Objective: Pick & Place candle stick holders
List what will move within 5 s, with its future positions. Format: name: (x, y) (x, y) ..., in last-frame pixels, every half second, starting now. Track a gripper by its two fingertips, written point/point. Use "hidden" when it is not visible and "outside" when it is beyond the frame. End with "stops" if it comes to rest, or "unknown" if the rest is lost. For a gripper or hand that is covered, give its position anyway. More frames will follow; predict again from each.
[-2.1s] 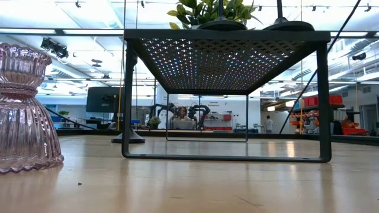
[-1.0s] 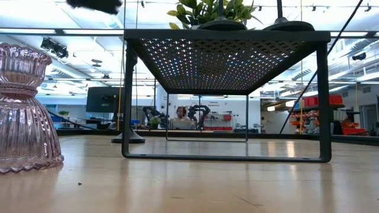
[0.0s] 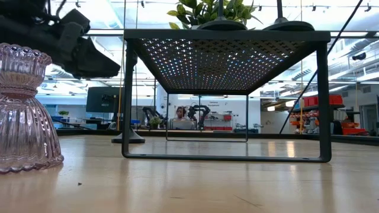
black metal candlestick holder: (129, 98) (129, 98) (129, 97) (130, 96) (129, 92) (125, 81) (120, 47) (113, 15) (122, 9) (140, 12) (159, 14)
robot's left gripper: (120, 74)/(121, 69) (130, 76)/(130, 70) (135, 88)/(137, 85) (137, 85)/(137, 85) (139, 81)/(139, 81) (136, 67)/(136, 67) (135, 17)/(134, 17) outside outside outside outside

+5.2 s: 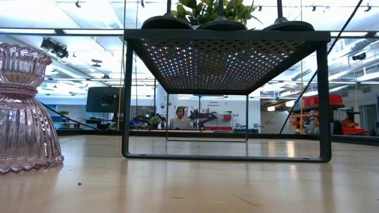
robot's left gripper: outside outside outside outside outside outside outside outside (74, 9)/outside (24, 43)/(10, 22) (10, 75)/outside

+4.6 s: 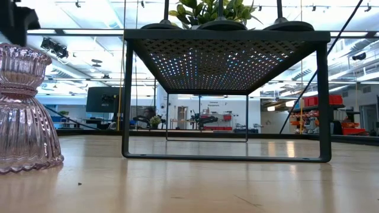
pink glass candle holder: hidden hidden hidden hidden hidden hidden hidden hidden (36, 86) (69, 67) (113, 41)
robot's left gripper: (16, 48)/(0, 29) (10, 79)/outside (3, 89)/outside (14, 70)/(7, 67) (2, 69)/outside outside (4, 117)/outside (14, 115)/(10, 115) (12, 104)/(9, 104) (83, 43)/(82, 41) (122, 40)/(123, 41)

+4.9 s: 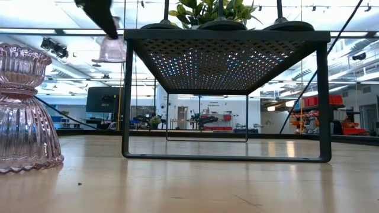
robot's left gripper: (116, 39)/(117, 40) (146, 42)/(148, 40) (171, 53)/(173, 50) (198, 53)/(199, 48) (216, 54)/(216, 48) (223, 55)/(224, 49) stops
robot's right gripper: outside outside outside outside outside outside outside outside outside outside (278, 17)/(288, 21)

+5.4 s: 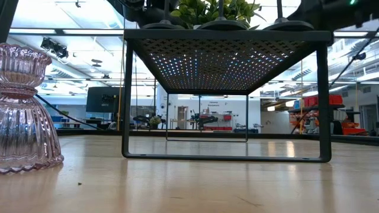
robot's left gripper: (224, 45)/(225, 38) (222, 38)/(224, 30) (197, 46)/(197, 38) (197, 62)/(198, 57) (209, 60)/(210, 56) (216, 61)/(217, 57) (222, 58)/(223, 54) (227, 58)/(228, 54) (202, 61)/(203, 56) (139, 60)/(138, 55) (80, 24)/(76, 15)
robot's right gripper: (274, 29)/(280, 36) (260, 57)/(264, 64) (259, 57)/(262, 64) (258, 54)/(261, 62) (258, 55)/(261, 62) (258, 55)/(261, 62) (258, 55)/(261, 62) (258, 55)/(261, 62) (258, 57)/(262, 63) stops

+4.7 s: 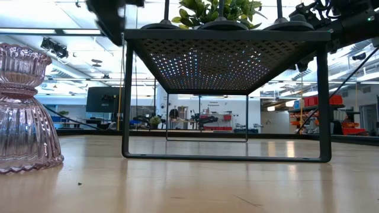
pink glass candle holder: (25, 110) (25, 110) (25, 110) (25, 110) (27, 110) (30, 110) (44, 90) (65, 56) (86, 23) (103, 10) (122, 12)
robot's left gripper: (119, 46)/(118, 40) (61, 13)/(55, 3) (6, 40)/outside outside (4, 101)/outside (36, 103)/(31, 97) (47, 104)/(45, 102) (67, 48)/(69, 44) (87, 5)/(88, 0) (109, 3)/(111, 1) (118, 6)/(120, 4)

